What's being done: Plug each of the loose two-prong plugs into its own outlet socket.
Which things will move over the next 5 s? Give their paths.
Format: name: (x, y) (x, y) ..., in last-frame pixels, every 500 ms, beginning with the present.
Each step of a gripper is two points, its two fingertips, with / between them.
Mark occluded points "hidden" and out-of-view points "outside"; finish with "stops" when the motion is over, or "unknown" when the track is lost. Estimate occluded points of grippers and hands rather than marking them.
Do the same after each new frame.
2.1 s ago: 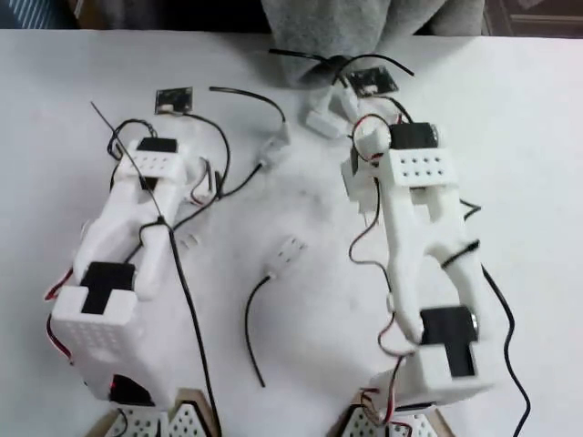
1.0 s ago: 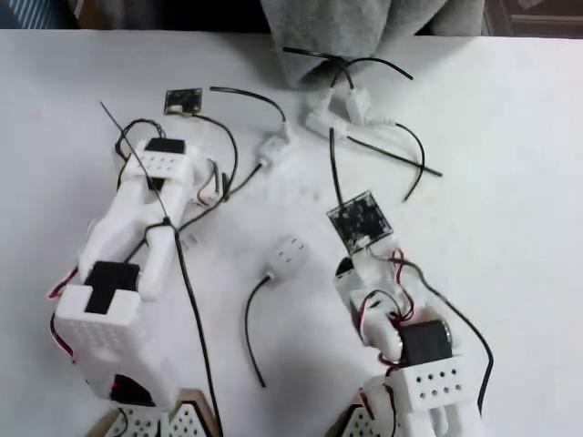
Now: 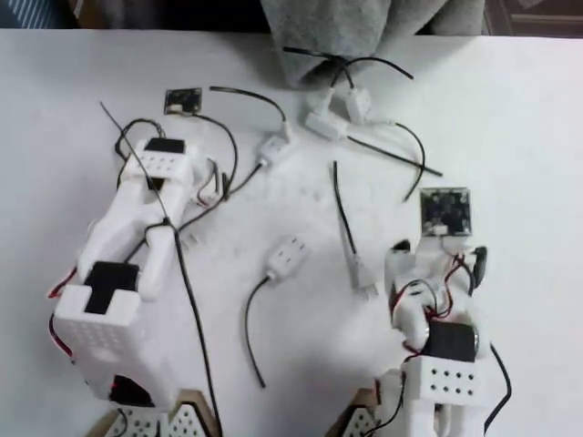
white two-prong plug with straight black cord: (352, 235) (352, 235) (347, 236) (330, 240) (321, 243) (322, 244) (338, 259) (338, 259) (338, 259) (337, 255) (316, 237)
white outlet socket with curved black cord: (271, 296) (271, 296) (271, 296) (271, 296) (275, 301) (282, 310) (315, 328) (315, 328) (315, 327) (312, 326) (309, 325)
left gripper: (223, 202)/(210, 200) (223, 202)/(210, 200) (223, 202)/(210, 200) (223, 202)/(210, 200) (246, 224)/(233, 220) (284, 260)/(271, 253) (306, 277)/(293, 269) (331, 260)/(316, 251) (349, 245)/(332, 236) (343, 241)/(325, 232) (329, 223)/(313, 215)
right gripper: (401, 246)/(481, 251) (383, 264)/(459, 260) (362, 268)/(420, 261) (333, 259)/(389, 238) (350, 253)/(414, 237) (403, 249)/(468, 259) stops

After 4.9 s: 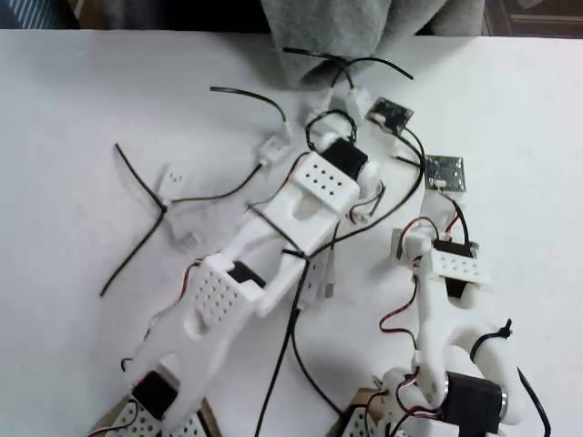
white two-prong plug with straight black cord: (332, 241) (249, 222) (165, 202) (80, 196) (24, 235) (21, 254) (24, 259) (33, 269) (42, 280) (49, 283) (54, 276)
joined white plug and socket with black cords: (260, 146) (253, 144) (247, 143) (241, 142) stops
left gripper: (346, 228)/(330, 218) (262, 206)/(246, 201) (178, 185)/(162, 184) (93, 177)/(77, 180) (35, 214)/(18, 217) (20, 250)/(7, 252) (16, 284)/(6, 287) (36, 299)/(22, 298) (57, 314)/(37, 310) (73, 324)/(50, 317) (77, 313)/(56, 312)

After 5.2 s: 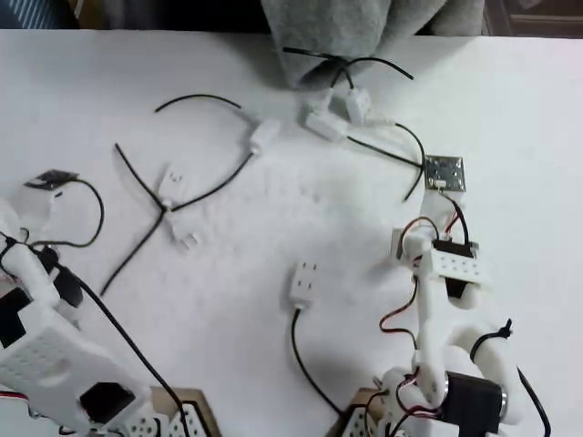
white two-prong plug with straight black cord: (56, 271) (50, 272) (50, 273) (50, 273) (50, 273) (45, 275) (42, 275) (42, 275) (42, 275) (42, 275) (35, 276)
left gripper: (77, 305)/(56, 308) (67, 305)/(49, 308) (71, 300)/(51, 304) (75, 298)/(53, 302) (74, 306)/(52, 309) (63, 312)/(42, 316) (58, 312)/(36, 316) (64, 313)/(41, 315) (64, 315)/(40, 317) (63, 317)/(38, 320) (51, 319)/(28, 322)

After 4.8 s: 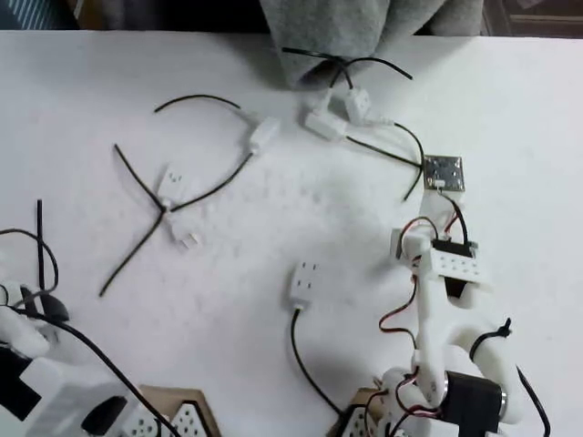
white two-prong plug with straight black cord: (42, 275) (24, 278) (13, 280) (13, 280) (13, 280) (13, 281) (12, 282) (14, 288) (28, 298) (46, 303) (55, 304)
left gripper: (62, 319)/(36, 322) (35, 320)/(15, 322) (18, 320)/(2, 322) (16, 320)/(1, 322) (15, 320)/(1, 322) (14, 322)/(1, 323) (12, 325)/(0, 327) (15, 334)/(3, 335) (38, 343)/(19, 343) (63, 340)/(42, 337) (83, 333)/(59, 332)

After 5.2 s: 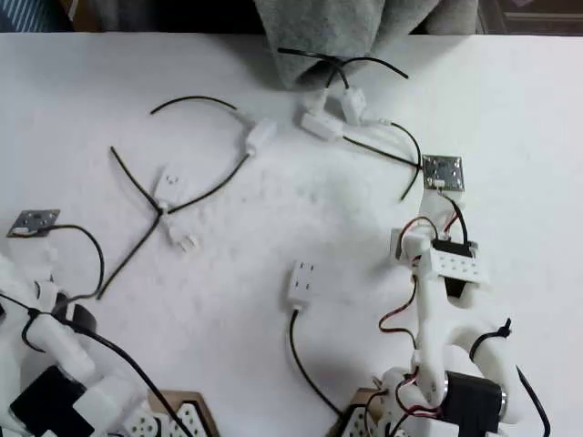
white two-prong plug with straight black cord: (56, 303) (56, 300) (60, 297) (62, 297) (62, 298) (59, 302) (55, 304) (59, 292) (53, 295) (68, 286) (152, 241)
left gripper: (89, 330)/(64, 330) (84, 339)/(62, 337) (97, 343)/(74, 336) (96, 344)/(74, 337) (92, 346)/(71, 340) (106, 351)/(84, 342) (100, 355)/(78, 346) (93, 348)/(73, 339) (87, 338)/(67, 333) (97, 322)/(78, 319) (160, 291)/(141, 285)

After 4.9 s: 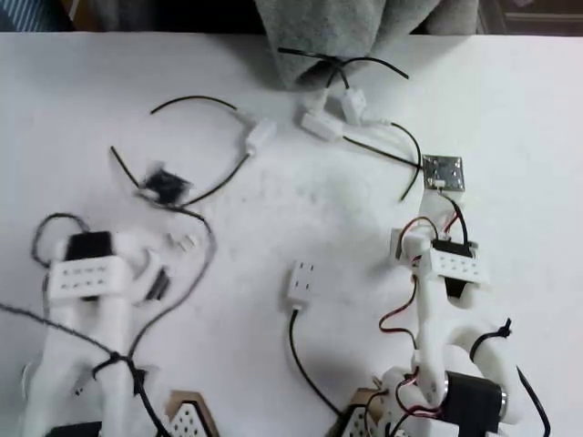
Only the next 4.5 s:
white two-prong plug with straight black cord: (151, 242) (155, 238) (159, 234) (155, 232) (142, 228) (134, 229) (134, 235) (133, 240) (138, 244) (139, 241)
white outlet socket with short black cord: (150, 221) (150, 221) (150, 221) (150, 221) (145, 217) (140, 212) (135, 206) (131, 201) stops
white two-prong plug with black cord: (159, 208) (159, 208) (159, 208) (157, 208) (152, 207) (146, 205) (143, 203) (139, 201) stops
left gripper: (159, 293)/(140, 286) (163, 285)/(145, 279) (168, 277)/(150, 273) (161, 276)/(142, 271) (130, 271)/(112, 267) (110, 270)/(93, 265) (106, 273)/(89, 268) (102, 277)/(85, 270) (102, 285)/(85, 275) (98, 283)/(83, 272)

